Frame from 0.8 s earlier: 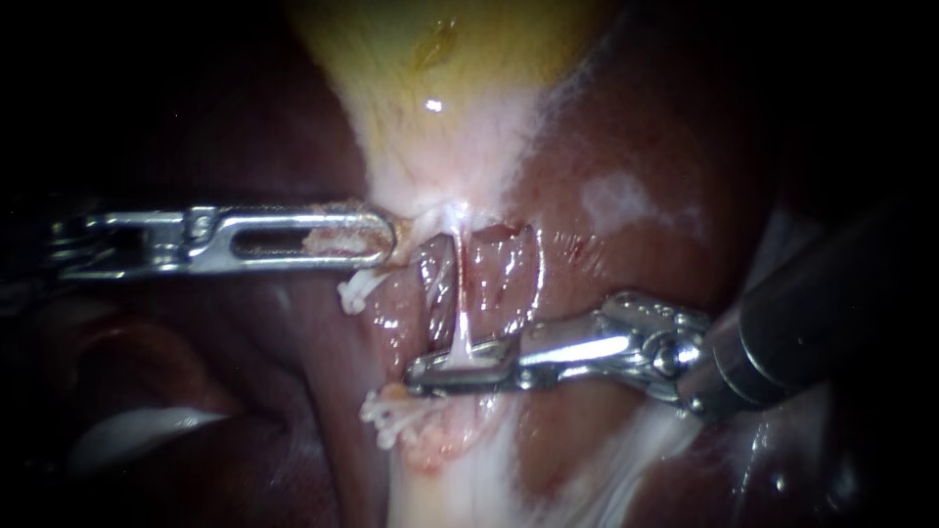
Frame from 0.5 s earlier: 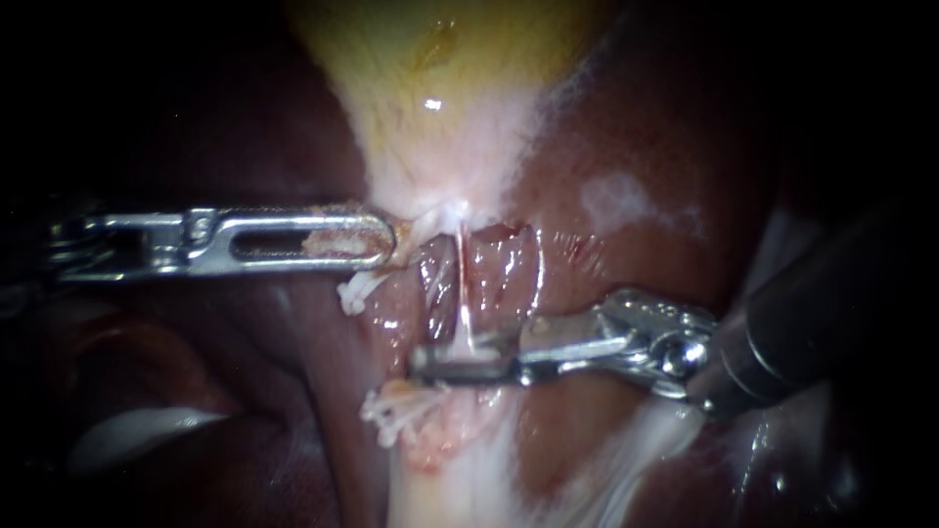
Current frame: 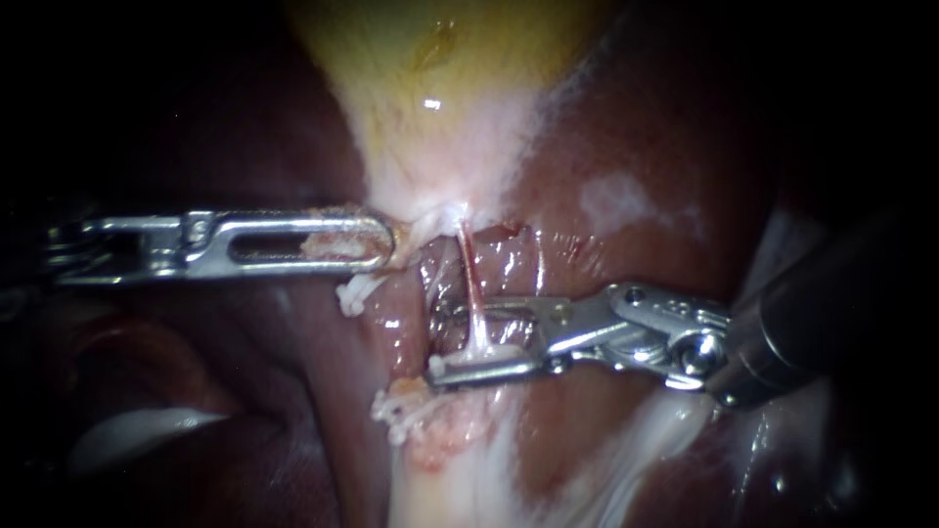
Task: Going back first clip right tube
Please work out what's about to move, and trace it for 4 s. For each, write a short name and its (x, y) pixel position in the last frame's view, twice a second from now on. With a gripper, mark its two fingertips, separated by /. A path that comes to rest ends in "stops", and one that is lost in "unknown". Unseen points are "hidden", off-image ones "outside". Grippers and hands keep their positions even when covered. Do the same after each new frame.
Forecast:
white surgical clip: (477, 358) (472, 377) (476, 365) (479, 352) (483, 340) (471, 352) (462, 362) stops
left gripper: (396, 236)/(393, 246) (395, 236)/(392, 246) (394, 237)/(391, 247) (394, 238)/(391, 248) (393, 239)/(390, 249) (393, 240)/(390, 250) (393, 241)/(390, 251) (409, 237)/(405, 247) (433, 241)/(430, 251)
right gripper: (443, 311)/(433, 375) (446, 336)/(442, 417) (460, 318)/(457, 398) (474, 301)/(472, 379) (489, 283)/(487, 361) (518, 271)/(520, 357) (546, 256)/(551, 351) (555, 250)/(561, 345) (556, 252)/(562, 346)

